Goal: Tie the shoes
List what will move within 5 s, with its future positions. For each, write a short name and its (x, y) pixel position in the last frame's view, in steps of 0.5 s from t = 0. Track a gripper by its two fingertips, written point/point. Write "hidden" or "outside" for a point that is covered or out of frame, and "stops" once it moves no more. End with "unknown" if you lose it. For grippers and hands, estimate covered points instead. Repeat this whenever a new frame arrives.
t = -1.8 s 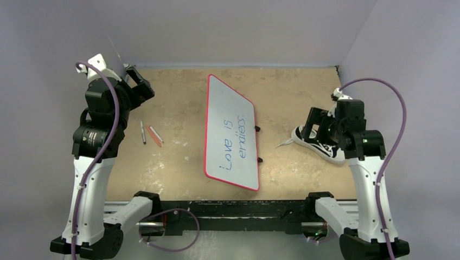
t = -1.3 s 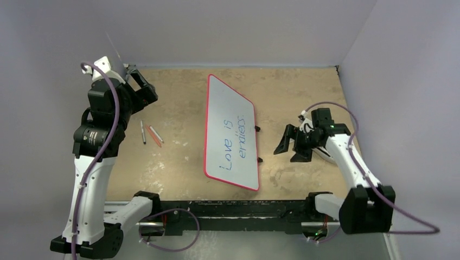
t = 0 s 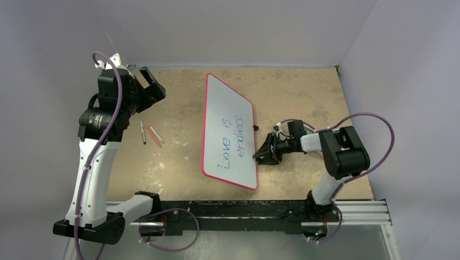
red-framed whiteboard: (229, 134) (212, 124) (184, 113) (172, 110) stops
black sneaker with white laces: (318, 144) (318, 144) (318, 144) (318, 144) (318, 144) (318, 144) (317, 143) (316, 143) (315, 143) (299, 122) (258, 95)
robot's left gripper: (142, 101)/(164, 89) (136, 99)/(159, 87) (122, 102)/(148, 90) (122, 105)/(148, 93) (148, 91)/(172, 83) (214, 83)/(236, 82) (213, 85)/(237, 86) (197, 87)/(221, 90) (193, 91)/(217, 94) (194, 91)/(218, 94) (182, 86)/(208, 89)
robot's right gripper: (253, 156)/(257, 162) (238, 146)/(242, 152) (213, 129)/(218, 136) (200, 120)/(207, 128) (259, 100)/(275, 108) (313, 136)/(321, 145) (308, 132)/(316, 147) (306, 131)/(311, 144) (303, 135)/(308, 150) (302, 138)/(303, 142) (261, 104)/(261, 104)

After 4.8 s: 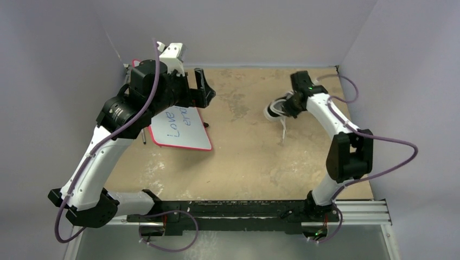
black sneaker with white laces: (285, 104) (257, 124) (261, 152) (262, 157) stops
robot's left gripper: (190, 89)/(214, 92) (176, 85)/(202, 85) (214, 109)/(235, 110) (237, 130)/(256, 134) (222, 117)/(245, 120) (209, 104)/(235, 106) (195, 101)/(221, 100) (197, 100)/(223, 100) (193, 98)/(220, 98) (193, 99)/(219, 96) (229, 117)/(251, 117)
robot's right gripper: (284, 114)/(284, 114) (256, 132)/(256, 132) (263, 164)/(266, 165) (265, 149)/(281, 152) (257, 131)/(269, 131) (232, 137)/(241, 132) (229, 145)/(236, 137) (227, 154)/(233, 147) (225, 156)/(227, 153) (230, 143)/(230, 143) (266, 115)/(266, 115)

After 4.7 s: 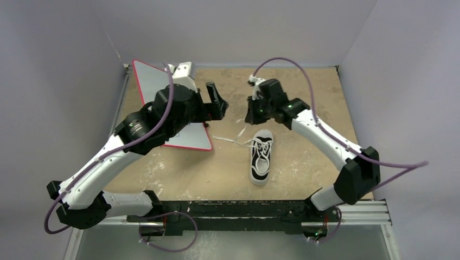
robot's left gripper: (203, 105)/(228, 104) (228, 120)/(246, 118) (236, 131)/(254, 138) (240, 134)/(248, 142) (246, 136)/(251, 142) (252, 140)/(253, 141) (263, 143)/(263, 144) (259, 141)/(260, 142) (256, 146)/(257, 147) (258, 143)/(260, 146) (260, 141)/(261, 142)
robot's right gripper: (246, 120)/(246, 120) (275, 117)/(275, 117) (288, 118)/(288, 118) (289, 117)/(289, 117) (292, 118)/(292, 118) (288, 120)/(288, 120) (291, 116)/(291, 116) (287, 116)/(287, 116) stops

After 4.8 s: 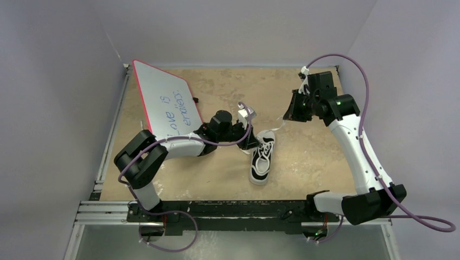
robot's left gripper: (259, 142)/(261, 144) (259, 143)/(260, 144) (259, 144)/(260, 144) (261, 142)/(261, 143) (258, 145)/(258, 146) (261, 148)/(262, 148) stops
robot's right gripper: (285, 117)/(285, 117) (277, 112)/(277, 112) (262, 131)/(262, 131) (260, 147)/(260, 147) (261, 154)/(261, 154) (260, 150)/(261, 151) (274, 135)/(283, 134) (268, 152)/(270, 145) (262, 157)/(260, 150) (264, 154)/(262, 148) (262, 149)/(262, 149)

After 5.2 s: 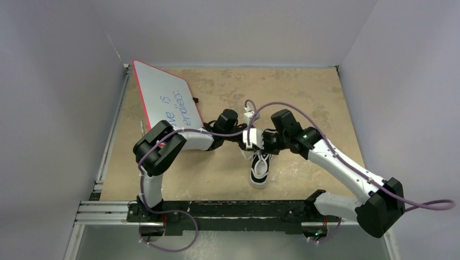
black sneaker with white laces: (262, 160) (264, 162) (258, 160) (249, 158) stops
robot's left gripper: (262, 150)/(262, 150) (263, 153)/(264, 153) (247, 150)/(247, 151) (242, 151)/(242, 151) (246, 152)/(247, 152) stops
robot's right gripper: (257, 149)/(257, 149) (266, 156)/(266, 156) (254, 140)/(254, 140) (251, 144)/(251, 144) (261, 153)/(263, 153) (259, 147)/(267, 148) (256, 146)/(263, 145) (255, 143)/(260, 141) (250, 146)/(256, 144) (249, 147)/(252, 145) (249, 145)/(250, 144)

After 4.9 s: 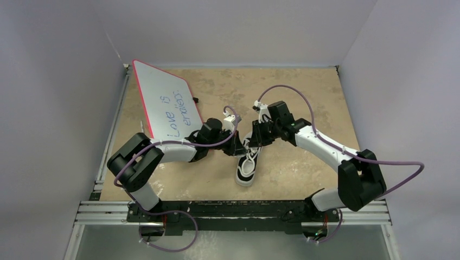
robot's left gripper: (247, 152)/(247, 152) (244, 151)/(247, 153) (238, 150)/(244, 154) (239, 155)/(244, 158) (240, 160)/(242, 161) (234, 159)/(234, 159) (248, 156)/(248, 156) (238, 152)/(244, 157) (246, 158)/(249, 161) (239, 157)/(239, 157) (218, 151)/(218, 151)
robot's right gripper: (249, 145)/(251, 144) (257, 147)/(257, 147) (274, 150)/(274, 150) (278, 146)/(278, 146) (281, 142)/(281, 142) (295, 147)/(295, 147) (294, 132)/(294, 132) (288, 129)/(288, 129) (287, 131)/(287, 131) (293, 145)/(293, 145) (304, 156)/(304, 156)

